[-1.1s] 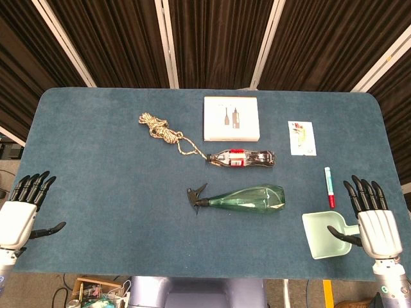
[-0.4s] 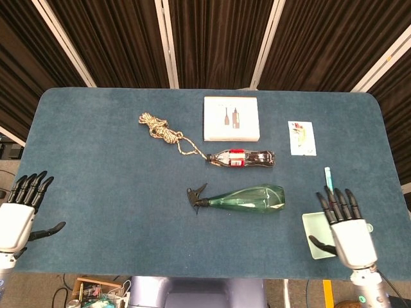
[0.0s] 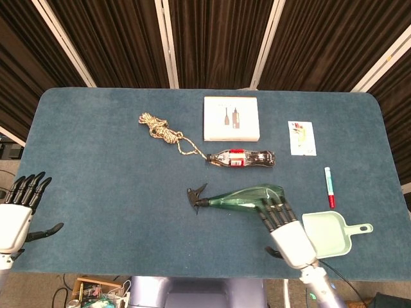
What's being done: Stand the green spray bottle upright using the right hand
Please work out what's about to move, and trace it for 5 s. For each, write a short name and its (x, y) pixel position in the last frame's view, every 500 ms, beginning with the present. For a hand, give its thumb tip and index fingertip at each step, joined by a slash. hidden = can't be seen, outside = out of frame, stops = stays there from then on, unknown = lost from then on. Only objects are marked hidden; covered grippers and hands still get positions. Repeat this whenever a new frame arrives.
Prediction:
green spray bottle: (240, 199) (240, 199) (240, 199) (240, 197) (237, 195) (229, 196) (225, 198) (233, 198) (229, 202) (226, 206) (229, 202)
left robot hand: (63, 224)/(51, 178) (63, 221)/(51, 175) (63, 218)/(51, 172) (62, 215)/(49, 169) (62, 214)/(50, 168) (63, 215)/(51, 170) (65, 216)/(53, 171) stops
right robot hand: (266, 248)/(256, 207) (241, 230)/(226, 196) (231, 214)/(218, 180) (231, 208)/(220, 174) (230, 207)/(220, 174) (225, 211)/(218, 185) (216, 214)/(218, 185) (224, 213)/(227, 185) (221, 217)/(224, 189) (219, 221)/(223, 193) (223, 218)/(225, 185)

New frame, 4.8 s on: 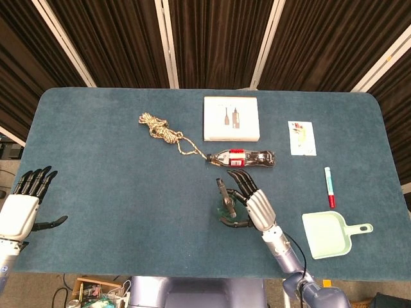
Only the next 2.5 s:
green spray bottle: (227, 203) (232, 199) (234, 193) stops
right robot hand: (220, 219)/(225, 191) (227, 216)/(225, 175) (232, 216)/(235, 171) (244, 218)/(249, 174) (272, 218)/(279, 175) (302, 215)/(312, 174)

